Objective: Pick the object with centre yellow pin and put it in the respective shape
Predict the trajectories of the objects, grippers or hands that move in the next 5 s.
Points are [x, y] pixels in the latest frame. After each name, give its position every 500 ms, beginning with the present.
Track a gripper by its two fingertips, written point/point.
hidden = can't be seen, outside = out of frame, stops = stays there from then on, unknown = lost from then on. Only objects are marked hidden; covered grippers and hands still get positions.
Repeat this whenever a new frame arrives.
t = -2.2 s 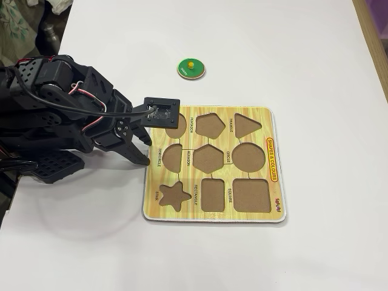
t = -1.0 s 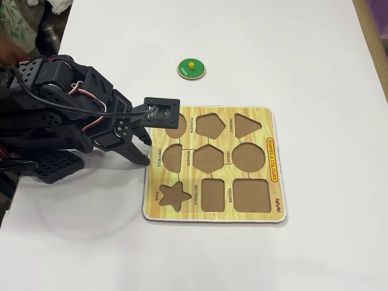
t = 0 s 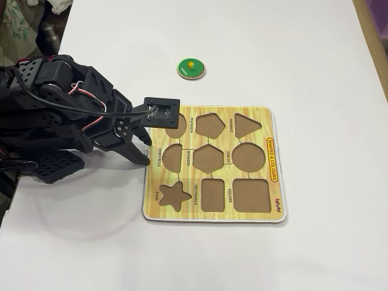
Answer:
gripper: [151, 147]/[149, 162] [144, 145]/[142, 161] [153, 128]/[152, 144] [181, 83]/[188, 96] [187, 52]/[197, 62] [185, 47]/[195, 56] [180, 59]/[191, 67] [182, 66]/[192, 74] [180, 71]/[190, 79] [182, 64]/[192, 71] [182, 64]/[187, 68]

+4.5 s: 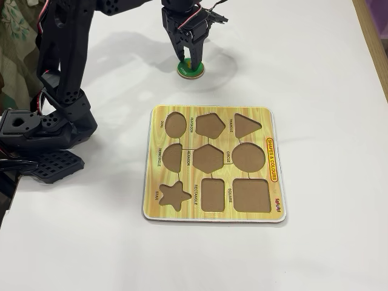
green circle piece with yellow pin: [190, 68] [188, 66] [185, 65] [201, 81] [223, 100] [240, 119] [240, 133] [241, 147] [247, 151] [250, 158] [250, 158]
gripper: [182, 64]/[192, 71] [182, 64]/[187, 68] [182, 64]/[184, 66] [191, 71]/[193, 73] [223, 86]/[224, 89] [238, 120]/[238, 124] [232, 138]/[232, 142] [238, 141]/[238, 145] [247, 142]/[247, 146] [248, 152]/[248, 156] [246, 152]/[246, 156]

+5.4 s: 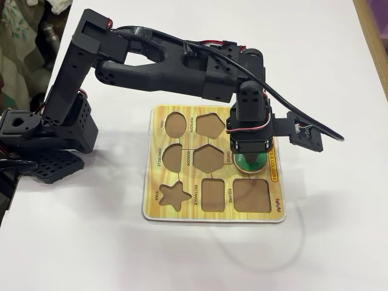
green circle piece with yellow pin: [250, 159] [250, 152] [250, 153] stops

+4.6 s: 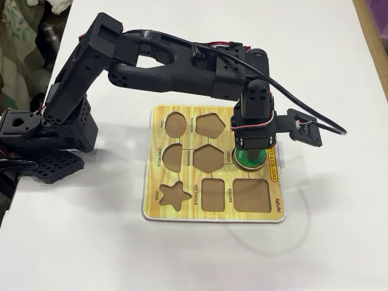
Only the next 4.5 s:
gripper: [250, 148]/[250, 151] [250, 151]/[251, 166] [259, 158]/[259, 176] [223, 144]/[221, 162] [188, 134]/[186, 153] [166, 131]/[162, 149] [157, 130]/[154, 148] [157, 140]/[154, 157] [151, 150]/[148, 166] [151, 150]/[148, 166]

